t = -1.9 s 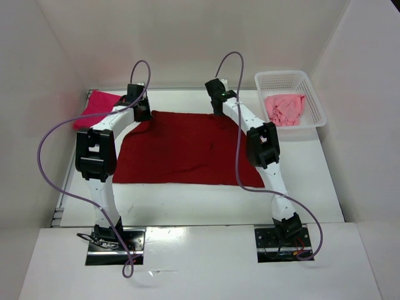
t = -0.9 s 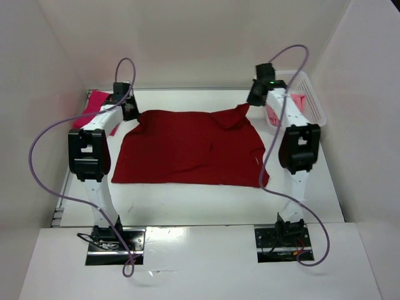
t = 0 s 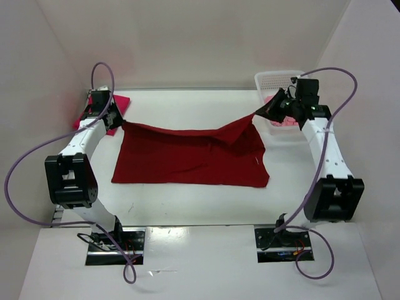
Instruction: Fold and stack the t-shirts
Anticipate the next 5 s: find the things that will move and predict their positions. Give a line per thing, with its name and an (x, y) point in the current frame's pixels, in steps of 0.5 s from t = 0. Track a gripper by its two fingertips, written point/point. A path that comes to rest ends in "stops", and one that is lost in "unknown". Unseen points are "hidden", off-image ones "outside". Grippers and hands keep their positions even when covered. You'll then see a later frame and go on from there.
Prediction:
left gripper: (124, 122)/(123, 124) (123, 136)/(122, 137) (121, 141)/(117, 145) (136, 144)/(130, 149) (147, 146)/(140, 152) (148, 146)/(141, 152) (147, 146)/(141, 151) (147, 142)/(140, 147) (143, 138)/(136, 143) (147, 140)/(141, 144) (146, 143)/(141, 147)
right gripper: (254, 112)/(256, 114) (259, 147)/(260, 148) (263, 162)/(268, 164) (236, 169)/(243, 170) (215, 164)/(221, 164) (216, 161)/(221, 161) (217, 163)/(221, 163) (210, 166)/(214, 166) (202, 169)/(211, 168) (244, 139)/(252, 143) (238, 141)/(245, 143)

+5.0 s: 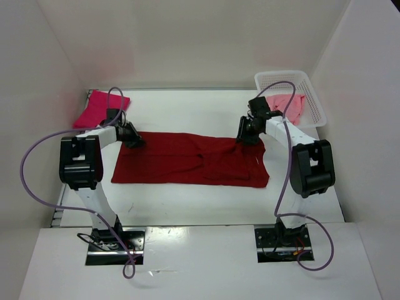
dark red t-shirt: (190, 160) (190, 159) (189, 159) (189, 159) (188, 159) (188, 159) (183, 152) (175, 136) stops
left gripper: (146, 143)/(141, 147) (135, 144)/(131, 147) (127, 142)/(123, 146) (139, 141)/(134, 145) (134, 144)/(129, 148) (143, 138)/(137, 143) (156, 138)/(149, 142) (160, 144)/(152, 147) (153, 133)/(145, 136) (151, 131)/(143, 134) (150, 131)/(143, 134)
right gripper: (237, 141)/(244, 143) (251, 141)/(255, 144) (257, 140)/(261, 143) (248, 144)/(252, 146) (248, 147)/(252, 148) (236, 152)/(240, 154) (219, 140)/(224, 142) (206, 109)/(210, 111) (192, 117)/(202, 122) (160, 159)/(169, 164) (155, 169)/(160, 171)

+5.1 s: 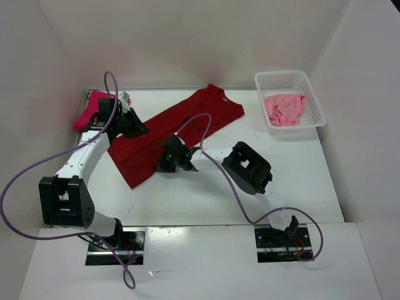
dark red t-shirt: (174, 134) (192, 161) (194, 162) (194, 162) (193, 162) (191, 160) (191, 155) (191, 151) stops
left gripper: (149, 131)/(143, 134) (168, 129)/(160, 131) (178, 117)/(170, 120) (180, 119)/(174, 123) (178, 122)/(173, 125) (171, 133)/(165, 138) (168, 151)/(161, 155) (165, 169)/(158, 173) (167, 191)/(159, 199) (172, 201)/(166, 206) (173, 203)/(170, 206)
right gripper: (156, 169)/(159, 171) (208, 199)/(211, 201) (213, 186)/(221, 187) (221, 154)/(228, 158) (226, 126)/(230, 132) (224, 127)/(228, 131) (225, 135)/(231, 139) (227, 143)/(234, 147) (231, 187)/(237, 192) (226, 197)/(232, 201) (226, 199)/(229, 200)

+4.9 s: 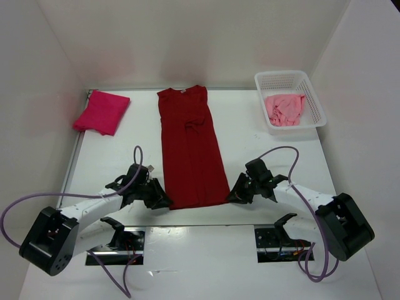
dark red t-shirt: (191, 149) (191, 151) (191, 149) (190, 135) (189, 130) (189, 130) (189, 130) (203, 142) (206, 144) (206, 144) (202, 146)
left gripper: (173, 203)/(170, 206) (171, 203)/(168, 205) (168, 193)/(166, 195) (165, 144)/(163, 146) (164, 134)/(162, 136) (173, 125)/(167, 132) (182, 155)/(176, 160) (174, 168)/(167, 173) (171, 174)/(164, 179) (171, 171)/(169, 174) (167, 177)/(165, 179)
right gripper: (226, 199)/(229, 201) (226, 193)/(228, 195) (225, 180)/(227, 182) (223, 138)/(224, 140) (215, 123)/(217, 125) (213, 116)/(218, 118) (201, 141)/(206, 141) (207, 157)/(213, 158) (223, 172)/(230, 174) (222, 186)/(231, 194) (222, 184)/(226, 189)

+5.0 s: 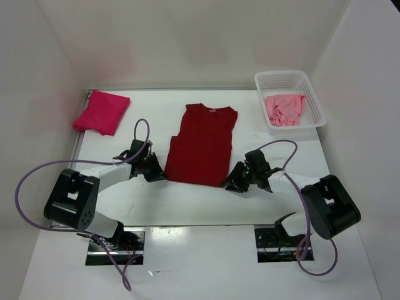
dark red t-shirt: (202, 146) (201, 155) (202, 152) (202, 142) (203, 138) (201, 140) (199, 143) (198, 146) (199, 146) (204, 136) (157, 93)
left gripper: (167, 177)/(165, 179) (165, 184)/(163, 186) (169, 153)/(167, 155) (176, 123)/(174, 125) (180, 106)/(169, 115) (177, 120)/(166, 130) (174, 136)/(162, 148) (171, 152)/(159, 165) (185, 146)/(174, 158) (188, 138)/(184, 141) (149, 86)/(147, 88)
right gripper: (222, 184)/(226, 189) (226, 194)/(227, 195) (235, 160)/(236, 162) (233, 127)/(235, 129) (231, 115)/(237, 119) (224, 124)/(231, 128) (217, 134)/(224, 138) (209, 145)/(218, 149) (218, 138)/(228, 143) (231, 134)/(239, 141) (232, 134)/(239, 141)

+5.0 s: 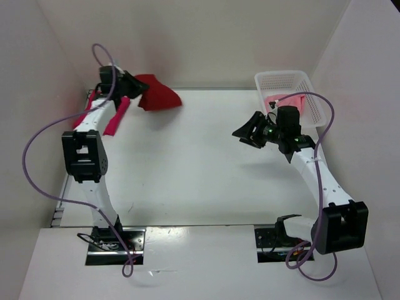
dark red t-shirt: (156, 93) (124, 105) (104, 112) stops
light pink t-shirt: (285, 109) (285, 109) (285, 109) (285, 109) (285, 109) (285, 109) (285, 110) (284, 97) (255, 75) (191, 174) (181, 163)
left gripper: (149, 86)/(147, 88) (122, 106)/(116, 118) (141, 132)/(129, 146) (179, 159)/(169, 165) (185, 166)/(176, 170) (180, 162)/(171, 167) (177, 160)/(169, 165) (178, 149)/(170, 154) (159, 131)/(152, 140) (144, 126)/(137, 136) (149, 142)/(139, 149)
right gripper: (232, 134)/(239, 141) (233, 135)/(241, 140) (250, 115)/(256, 119) (265, 105)/(273, 111) (270, 101)/(278, 109) (272, 106)/(278, 112) (273, 109)/(277, 112) (275, 69)/(276, 72) (261, 12)/(263, 15) (205, 66)/(206, 68) (191, 104)/(198, 109)

